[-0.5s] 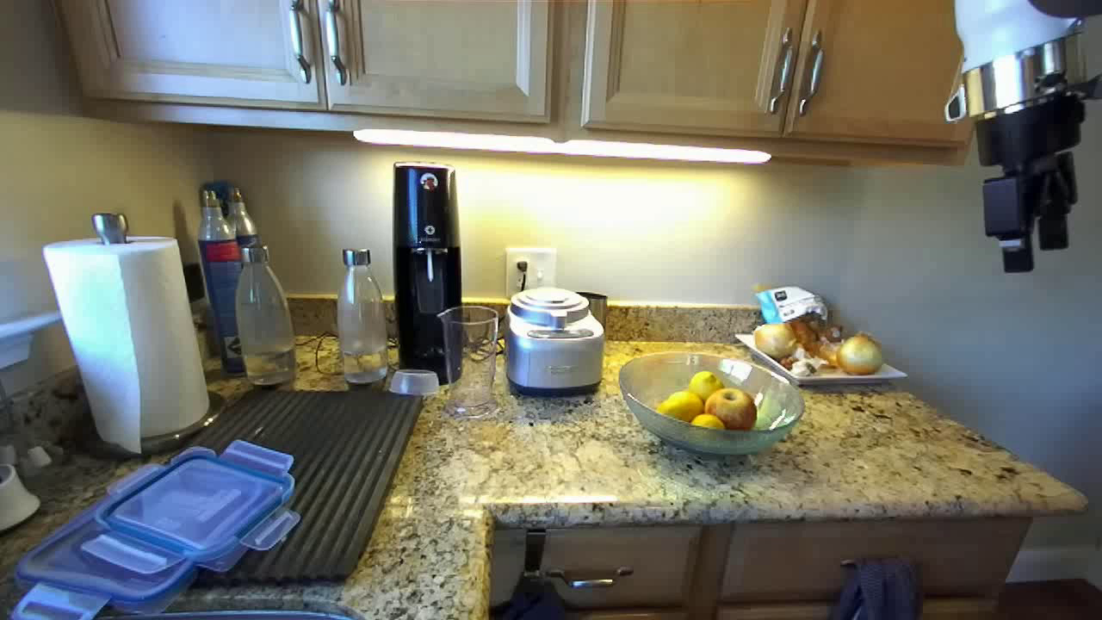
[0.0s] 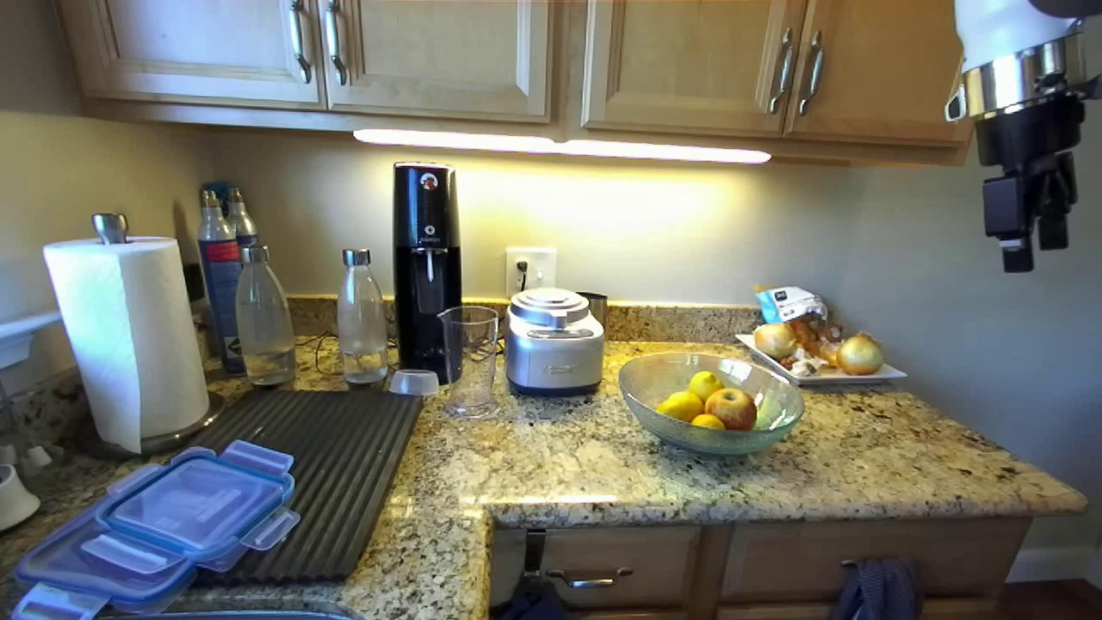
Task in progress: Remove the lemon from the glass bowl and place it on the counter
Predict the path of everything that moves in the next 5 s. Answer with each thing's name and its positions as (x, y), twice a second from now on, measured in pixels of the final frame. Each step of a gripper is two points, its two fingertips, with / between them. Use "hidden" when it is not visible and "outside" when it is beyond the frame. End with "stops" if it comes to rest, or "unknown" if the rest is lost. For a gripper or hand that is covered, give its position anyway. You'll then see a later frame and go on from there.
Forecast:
gripper: (1050, 248)/(1019, 269) (1023, 253)/(990, 272) (942, 284)/(901, 300) (917, 299)/(873, 315) (896, 302)/(854, 317) (822, 327)/(781, 338) (765, 342)/(725, 353) (759, 353)/(717, 361) (738, 380)/(693, 384) stops

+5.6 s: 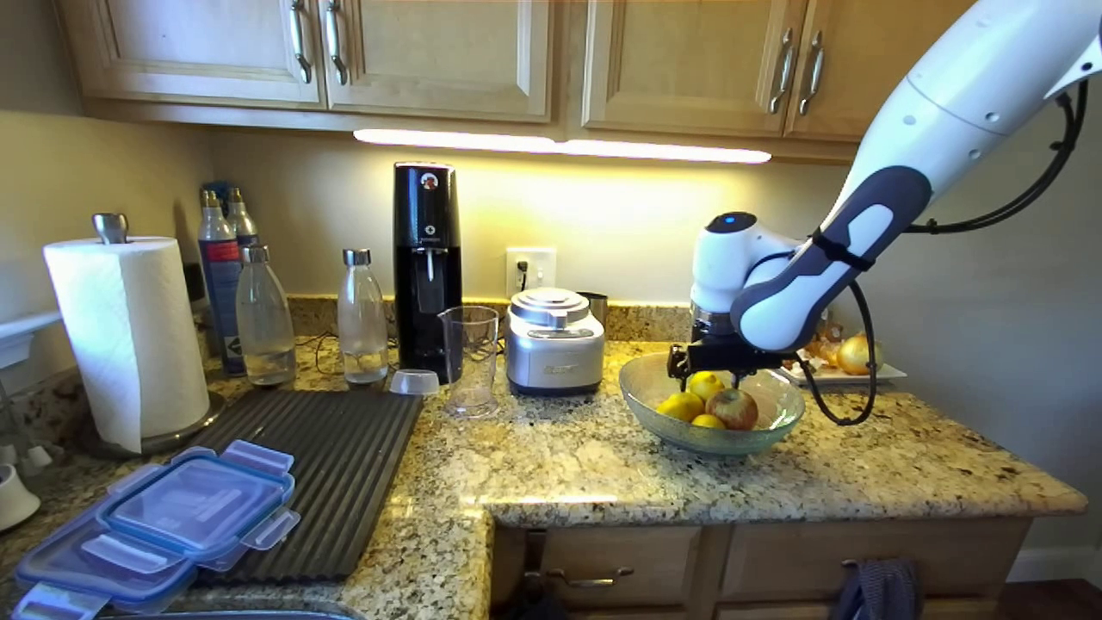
yellow lemon: (706, 387) (707, 387) (706, 381) (702, 349) (739, 327) (816, 342) (839, 367) (846, 381) (851, 388) (848, 400) (837, 403)
gripper: (731, 388)/(684, 390) (723, 392)/(692, 393) (719, 387)/(688, 388) (708, 348)/(678, 350) (752, 325)/(720, 328) (835, 336)/(800, 340) (859, 381)/(822, 384) (856, 380)/(820, 383) (869, 389)/(832, 391) (864, 408)/(828, 406) (861, 405)/(816, 401)

